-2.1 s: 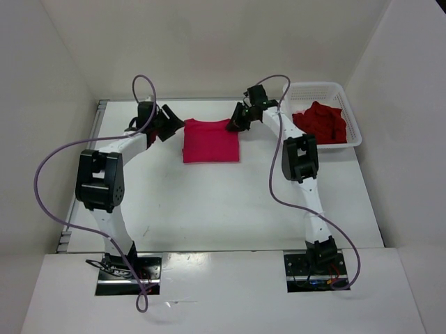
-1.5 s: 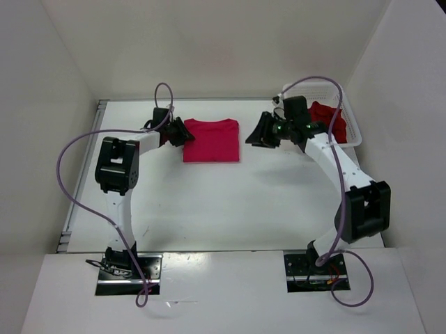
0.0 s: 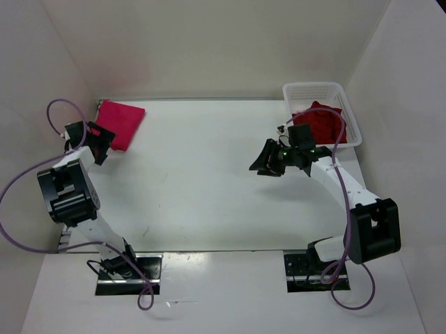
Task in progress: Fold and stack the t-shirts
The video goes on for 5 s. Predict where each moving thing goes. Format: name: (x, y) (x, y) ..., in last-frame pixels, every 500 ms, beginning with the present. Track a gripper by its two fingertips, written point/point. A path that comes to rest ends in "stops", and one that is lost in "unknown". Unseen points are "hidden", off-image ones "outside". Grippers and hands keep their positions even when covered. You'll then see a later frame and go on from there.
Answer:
dark red t-shirt: (321, 125) (321, 125) (321, 125) (321, 125) (320, 125) (285, 107) (235, 178) (223, 211) (223, 212) (223, 212) (229, 202)
left gripper: (115, 134)/(108, 152) (158, 135)/(151, 146) (187, 148)/(177, 155) (204, 170)/(189, 175) (203, 173)/(194, 176) (192, 158)/(182, 163) (165, 149)/(155, 159) (174, 168)/(162, 175) (195, 200)/(178, 203) (200, 204)/(188, 204) (201, 185)/(192, 186)
right gripper: (249, 169)/(257, 174) (271, 136)/(278, 142) (288, 124)/(296, 131) (301, 126)/(309, 135) (304, 116)/(308, 120) (300, 51)/(303, 54) (262, 98)/(265, 100) (244, 145)/(249, 148) (235, 195)/(249, 196) (240, 189)/(251, 190) (256, 144)/(259, 147)

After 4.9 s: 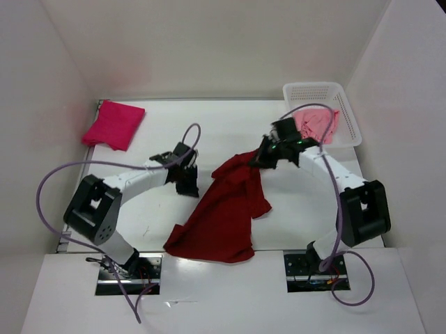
dark red t-shirt: (222, 212) (241, 184) (241, 186) (242, 186) (217, 132) (231, 121) (224, 150) (213, 160) (207, 156) stops
left gripper: (199, 197)/(195, 196) (205, 171)/(187, 175) (204, 201)/(189, 205) (201, 199)/(197, 201) (138, 103)/(136, 107) (96, 70)/(95, 73) (122, 90)/(120, 94) (147, 96)/(139, 102) (151, 104)/(139, 114) (135, 167)/(131, 174) (125, 184)/(120, 197)
right gripper: (248, 164)/(252, 166) (271, 109)/(273, 113) (268, 116)/(270, 119) (269, 118)/(271, 120) (289, 78)/(291, 82) (338, 44)/(341, 49) (290, 49)/(293, 54) (258, 61)/(265, 67) (257, 88)/(268, 95) (264, 162)/(271, 167) (268, 192)/(274, 198)

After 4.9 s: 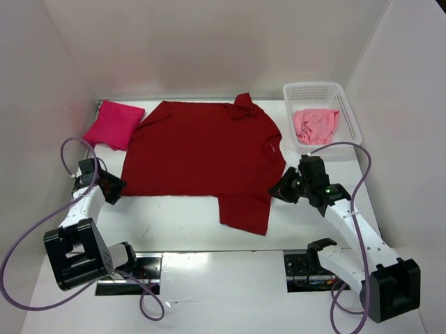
dark red t-shirt: (207, 156) (207, 156) (207, 156) (207, 156) (207, 156) (207, 156) (207, 154) (208, 152) (208, 149) (208, 146) (208, 143)
left gripper: (126, 183)/(121, 196) (120, 186)/(117, 198) (123, 187)/(121, 194) (125, 188)/(123, 191) (128, 187)/(127, 190) (132, 186)/(131, 189) (133, 183)/(131, 186) (131, 178)/(129, 180) (128, 172)/(127, 175) (129, 166)/(127, 168) (131, 158)/(130, 161)
right gripper: (268, 191)/(274, 197) (268, 196)/(272, 202) (266, 209)/(271, 216) (267, 219)/(270, 226) (266, 222)/(268, 228) (264, 225)/(266, 229) (266, 213)/(268, 216) (271, 186)/(273, 189) (276, 159)/(278, 162) (273, 139)/(276, 142) (268, 127)/(271, 130)

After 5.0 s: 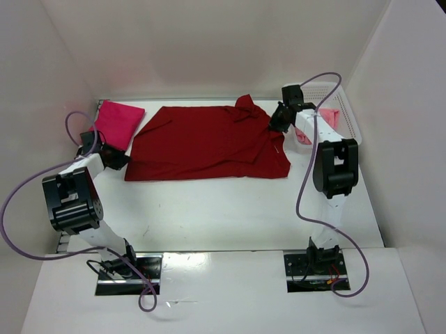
dark red t-shirt: (208, 143) (208, 142) (208, 142) (208, 142) (208, 142) (209, 152) (213, 164) stops
left gripper: (131, 158)/(130, 161) (130, 154)/(127, 165) (130, 170)/(126, 180) (132, 177)/(132, 185) (134, 178)/(133, 183) (132, 186)/(130, 189) (132, 182)/(127, 198) (145, 173)/(139, 190) (167, 171)/(163, 175) (160, 178)/(157, 181) (158, 175)/(155, 178)
right gripper: (268, 127)/(271, 129) (266, 121)/(270, 125) (276, 141)/(281, 146) (281, 164)/(287, 170) (284, 165)/(287, 170) (288, 179)/(290, 182) (293, 182)/(297, 188) (280, 182)/(286, 189) (256, 188)/(264, 193) (254, 185)/(259, 187) (247, 170)/(251, 172)

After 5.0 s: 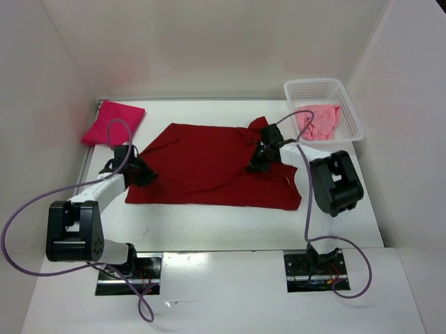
left gripper: (157, 175)/(155, 178) (161, 146)/(155, 151) (180, 132)/(173, 135) (186, 136)/(180, 138) (185, 135)/(179, 137) (185, 137)/(179, 138) stops
right gripper: (247, 168)/(251, 171) (240, 151)/(247, 153) (241, 148)/(250, 150) (243, 153)/(251, 155) (243, 151)/(252, 153) stops

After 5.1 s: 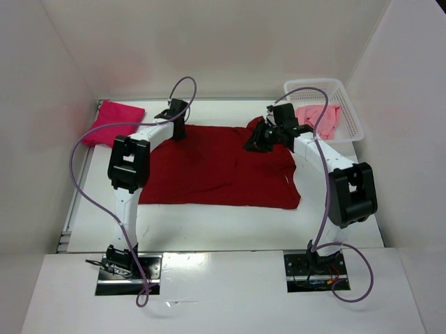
left gripper: (185, 138)/(180, 140) (185, 137)/(180, 139) (182, 137)/(178, 139) (179, 134)/(175, 136) (174, 130)/(170, 132) (169, 133)/(165, 135) stops
right gripper: (243, 148)/(252, 151) (243, 149)/(252, 152) (243, 150)/(252, 153) (249, 140)/(256, 143) (253, 120)/(260, 123) (241, 119)/(250, 121) (239, 125)/(248, 127) (235, 128)/(243, 129) (237, 128)/(244, 128) (239, 128)/(244, 128) (240, 128)/(245, 129)

